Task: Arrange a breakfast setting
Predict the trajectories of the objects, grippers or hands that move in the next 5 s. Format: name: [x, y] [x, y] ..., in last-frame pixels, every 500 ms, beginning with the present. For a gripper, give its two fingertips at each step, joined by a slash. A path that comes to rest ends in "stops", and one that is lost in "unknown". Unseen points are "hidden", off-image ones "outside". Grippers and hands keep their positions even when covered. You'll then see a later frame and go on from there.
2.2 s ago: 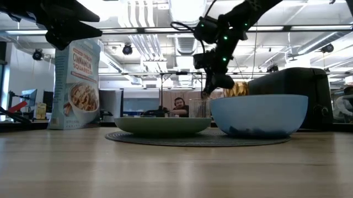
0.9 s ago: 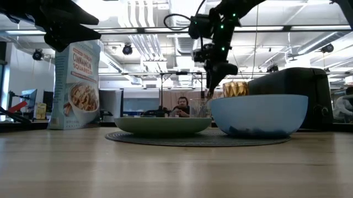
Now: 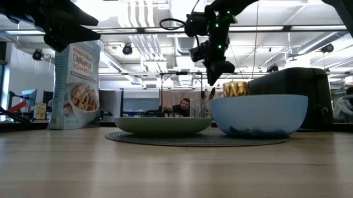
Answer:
spoon with purple handle: [203, 107] [203, 107] [203, 107] [200, 101] [204, 84] [200, 61] [218, 47] [211, 29] [195, 31] [215, 77] [254, 114]
robot's left gripper: [99, 36]/[97, 24] [99, 37]/[97, 25] [98, 38]/[96, 27] [98, 39]/[96, 27] [99, 38]/[97, 27] [101, 35]/[99, 22] [101, 34]/[100, 22] [101, 34]/[100, 22] [101, 34]/[100, 22] [100, 32]/[96, 17] [101, 31]/[96, 17]
robot's right gripper: [211, 84]/[210, 83] [215, 88]/[213, 86] [216, 97]/[214, 96] [214, 92]/[214, 92] [218, 73]/[218, 73] [217, 51]/[217, 51] [241, 37]/[241, 37] [254, 20]/[254, 20] outside [259, 49]/[258, 49] [336, 88]/[334, 88]

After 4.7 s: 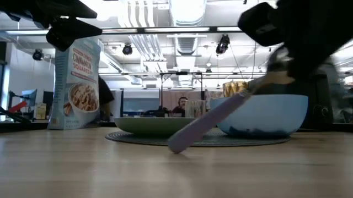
spoon with purple handle: [233, 103] [268, 122] [303, 140] [317, 147] [317, 147] [319, 148] [339, 149] hidden hidden hidden hidden
robot's left gripper: [101, 32]/[96, 17] [101, 31]/[96, 17] [101, 32]/[96, 17] [101, 27]/[95, 10] [98, 22]/[89, 5] stops
robot's right gripper: [293, 72]/[292, 72] outside outside [340, 61]/[352, 73] [294, 116]/[296, 122] [296, 151]/[288, 148] [319, 143]/[313, 142] outside outside outside outside

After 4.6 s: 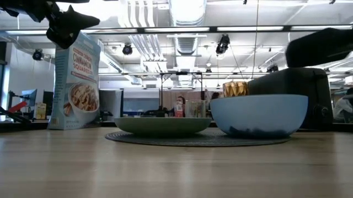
robot's left gripper: [98, 21]/[89, 2] [98, 21]/[89, 3] [99, 17]/outside [98, 24]/[89, 7] [98, 29]/[88, 15] [97, 30]/[88, 16] [98, 31]/[89, 17] [98, 32]/[90, 19] stops
robot's right gripper: outside outside outside outside outside outside outside outside outside outside [347, 126]/[350, 126]

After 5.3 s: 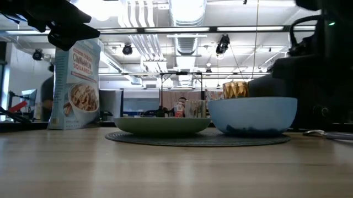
spoon with purple handle: [333, 135] [333, 135] [333, 135] [333, 135] [324, 135] [310, 135] [310, 135] [311, 135] [328, 136] [323, 136] [320, 136]
robot's right gripper: [346, 120]/outside outside outside outside outside [326, 122]/[346, 124] [293, 125]/[316, 128] [301, 131]/[323, 133] [329, 141]/[351, 140] [351, 144]/outside [352, 147]/outside

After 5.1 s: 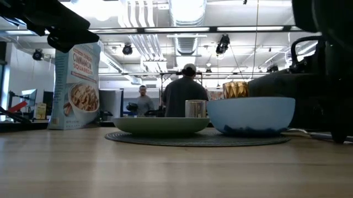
spoon with purple handle: [320, 135] [317, 134] [315, 133] [312, 133] stops
robot's right gripper: [349, 145]/outside [328, 139]/[335, 138] [318, 129]/[332, 126] outside outside outside outside outside outside outside outside

